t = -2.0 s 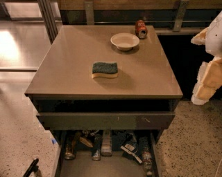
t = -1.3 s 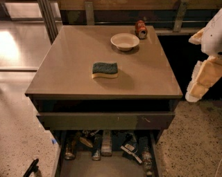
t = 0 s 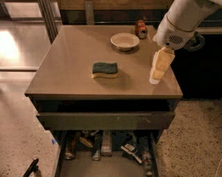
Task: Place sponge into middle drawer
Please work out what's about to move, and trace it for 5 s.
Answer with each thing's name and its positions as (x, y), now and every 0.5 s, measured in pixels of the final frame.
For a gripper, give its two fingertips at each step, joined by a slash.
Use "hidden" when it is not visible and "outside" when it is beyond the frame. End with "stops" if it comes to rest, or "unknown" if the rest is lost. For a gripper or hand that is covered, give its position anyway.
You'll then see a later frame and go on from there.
robot gripper: (154, 82)/(153, 39) (145, 78)/(144, 39) (136, 75)/(135, 39) (129, 73)/(128, 39) (127, 75)/(127, 41) (125, 76)/(125, 42) (123, 77)/(123, 43) (118, 79)/(116, 46) (112, 81)/(108, 50) (108, 83)/(104, 53) (109, 85)/(103, 56)

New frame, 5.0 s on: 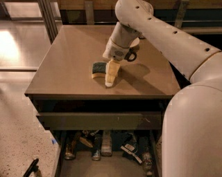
green and yellow sponge: (105, 70) (105, 70) (105, 71) (106, 71) (106, 71) (111, 67) (118, 64) (136, 73) (155, 87) (154, 90) (152, 96)
robot gripper: (109, 85)/(103, 56) (106, 83)/(102, 61) (105, 79)/(102, 64) (105, 77)/(103, 65) (106, 76)/(103, 65) (112, 73)/(107, 60) (119, 72)/(113, 54) (135, 85)/(132, 61) (151, 101)/(154, 73) (150, 104)/(153, 77) (148, 110)/(151, 83)

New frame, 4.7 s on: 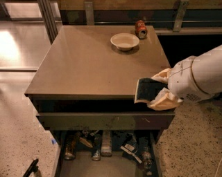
green and yellow sponge: (154, 91) (151, 99) (149, 106) (146, 113) (142, 118) (138, 123) (135, 131) (133, 138) (132, 142) (131, 149) (129, 155)
robot gripper: (149, 105)/(153, 78) (148, 112)/(150, 86) (146, 119)/(148, 94) (143, 125)/(145, 101) (139, 130)/(141, 107) (135, 135)/(137, 112) (132, 142)/(134, 120) (130, 149)/(133, 128) (129, 153)/(131, 131) (128, 160)/(130, 137) (127, 166)/(128, 144)

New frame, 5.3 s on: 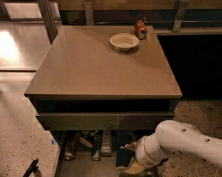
green and yellow sponge: (128, 159) (127, 164) (125, 165) (122, 166) (120, 167) (119, 169) (119, 172) (120, 175) (120, 176) stops
robot gripper: (127, 171)/(127, 148) (125, 176)/(125, 153) (123, 176)/(123, 154) (120, 176)/(121, 155) (118, 176)/(118, 157) (119, 176)/(119, 159) (120, 176)/(119, 162) (121, 176)/(119, 168) (121, 176)/(119, 170) (121, 176)/(120, 173) (121, 176)/(120, 173)

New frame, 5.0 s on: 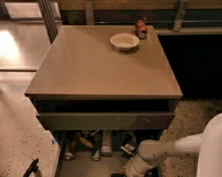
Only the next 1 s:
robot gripper: (121, 176)/(120, 173) (122, 176)/(120, 170) (124, 176)/(121, 163)

